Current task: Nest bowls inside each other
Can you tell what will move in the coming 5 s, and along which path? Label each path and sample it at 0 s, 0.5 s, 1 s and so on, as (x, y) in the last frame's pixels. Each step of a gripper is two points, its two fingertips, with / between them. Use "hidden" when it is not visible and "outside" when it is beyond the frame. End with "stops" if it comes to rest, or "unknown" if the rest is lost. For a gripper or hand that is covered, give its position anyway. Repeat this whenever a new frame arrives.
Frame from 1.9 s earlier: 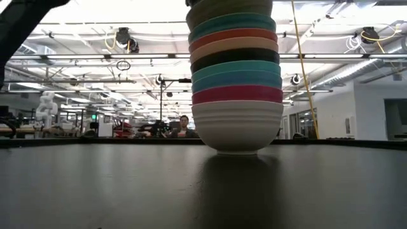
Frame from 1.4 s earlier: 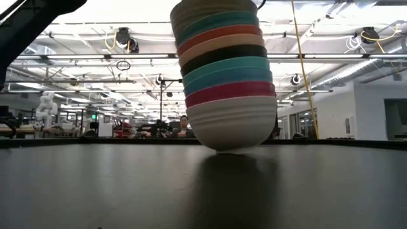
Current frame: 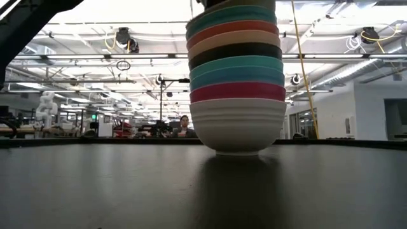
left gripper: (211, 17)/(217, 13) (211, 18)/(222, 11) outside outside outside outside (93, 1)/(93, 0) (92, 6)/(92, 5) (91, 12)/(91, 10) (89, 23)/(90, 21) (89, 24)/(90, 22)

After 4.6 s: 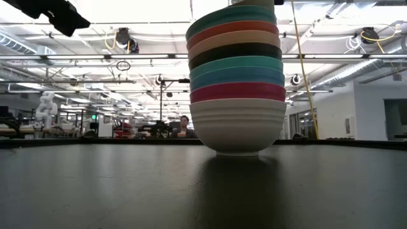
olive-beige bowl: (239, 17) (239, 17) (239, 12) stops
left gripper: (89, 25)/(90, 23) (89, 24)/(90, 22) (88, 23)/(89, 21) (88, 23)/(89, 20) (85, 25)/(86, 23) (85, 29)/(87, 26) (97, 1)/(99, 0) (103, 8)/(104, 5) (106, 22)/(107, 19) (110, 28)/(111, 25) (110, 32)/(111, 29)
right gripper: outside outside outside outside outside outside outside outside (285, 19)/(285, 16) (298, 41)/(298, 38) (300, 53)/(301, 50)

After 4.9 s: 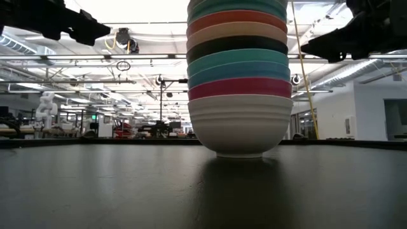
left gripper: (109, 32)/(111, 29) (111, 35)/(113, 31) (118, 54)/(119, 52) (127, 72)/(128, 69) (132, 68)/(131, 61) (135, 66)/(132, 57) (128, 69)/(129, 66) (120, 50)/(121, 46) (113, 30)/(113, 26) (103, 29)/(104, 26) (90, 56)/(93, 53)
right gripper: (301, 50)/(301, 47) (299, 64)/(300, 61) (291, 67)/(292, 64) (288, 82)/(288, 78) (286, 76)/(286, 72) (285, 70)/(285, 67) (285, 70)/(285, 67) (285, 73)/(285, 69) (285, 75)/(285, 72) (285, 78)/(285, 74) (286, 81)/(286, 77)

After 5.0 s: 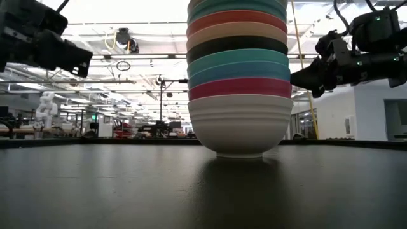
left gripper: (90, 56)/(93, 53) (91, 69)/(93, 66) (89, 73)/(91, 70) (85, 68)/(87, 66) (85, 69)/(86, 66) (86, 70)/(88, 67) (90, 72)/(92, 69) stops
right gripper: (286, 81)/(286, 77) (287, 73)/(287, 69) (293, 62)/(293, 59) (303, 56)/(303, 54) (307, 62)/(307, 59) stops

